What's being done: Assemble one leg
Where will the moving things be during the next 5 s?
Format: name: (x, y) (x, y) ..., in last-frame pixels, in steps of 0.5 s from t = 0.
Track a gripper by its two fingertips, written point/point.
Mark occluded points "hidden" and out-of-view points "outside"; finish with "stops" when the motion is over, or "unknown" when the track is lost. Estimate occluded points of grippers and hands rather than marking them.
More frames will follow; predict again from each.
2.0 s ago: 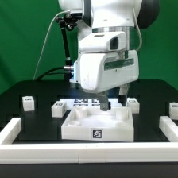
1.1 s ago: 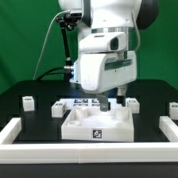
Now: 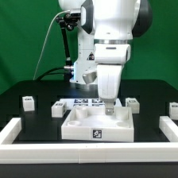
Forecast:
white square tabletop: (99, 124) (99, 124) (99, 124) (99, 124) (97, 124) (97, 124) (101, 126) (106, 128) (122, 131) (133, 134) (135, 135)
gripper: (109, 115)/(111, 107) (103, 111)/(106, 103) (101, 114)/(103, 106) (100, 118)/(103, 110) (101, 115)/(102, 112) (101, 114)/(101, 113) (102, 115)/(102, 114) (105, 117)/(105, 117) (114, 119)/(113, 119) (124, 122)/(124, 121) (126, 123)/(125, 121)

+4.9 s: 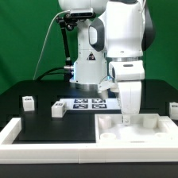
gripper: (126, 123)/(125, 122) (127, 126)/(124, 119) (128, 125)/(125, 117) (148, 105)/(148, 99) (147, 106)/(152, 100) (152, 105)/(171, 100) (162, 104)/outside (164, 103)/outside (159, 102)/outside (158, 102)/outside (160, 106)/outside

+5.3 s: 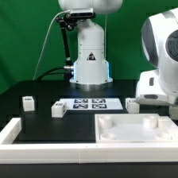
white table leg: (175, 111) (175, 111) (175, 111) (173, 105) (173, 98) (164, 94) (152, 91) (160, 93) (168, 98) (168, 102) (165, 110)
gripper: (162, 108)/outside (166, 108)/outside (170, 109)/outside (168, 104)/outside (166, 93)/(176, 93) (159, 103)/(171, 102) (145, 90)/(158, 89) (153, 90)/(166, 88) (160, 96)/(173, 95) (162, 101)/(175, 99) (156, 106)/(170, 105)

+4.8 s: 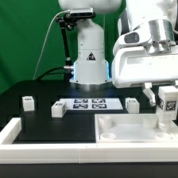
white square tabletop: (135, 135) (134, 135) (134, 135) (134, 135) (134, 135) (134, 135) (133, 135) (131, 134) (134, 134) (136, 134) (136, 134)
white table leg: (167, 107) (161, 115) (161, 115) (162, 107) (164, 109) (162, 112) (160, 115) (159, 116) (161, 119) (163, 120) (163, 120)
gripper: (159, 104)/(173, 102) (152, 115)/(166, 114) (152, 116)/(166, 115) (153, 106)/(166, 104) (156, 109)/(169, 107) (154, 112)/(168, 109) (151, 115)/(165, 113) (151, 116)/(164, 114) (152, 119)/(166, 117) (153, 121)/(167, 119) (145, 122)/(175, 117)

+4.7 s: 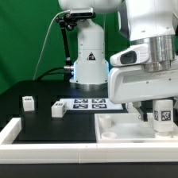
gripper: (147, 122)/(172, 118) (144, 122)/(175, 117) (145, 111)/(176, 106) (143, 114)/(174, 109) (150, 113)/(168, 110) (154, 112)/(168, 112) (158, 112)/(170, 113) (160, 112)/(170, 113) (150, 115)/outside (150, 116)/outside (146, 117)/(176, 114)

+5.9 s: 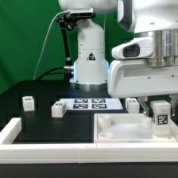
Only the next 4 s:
white table leg: (161, 122) (162, 123) (163, 123) (164, 122) (164, 122) (164, 122) (165, 122) (164, 123) (163, 123)
gripper: (152, 117)/(167, 116) (158, 117)/(172, 118) (162, 117)/(172, 118) (157, 116)/outside (150, 117)/outside (151, 119)/outside (155, 118)/(174, 116) (158, 118)/(172, 117) (159, 118)/(172, 119)

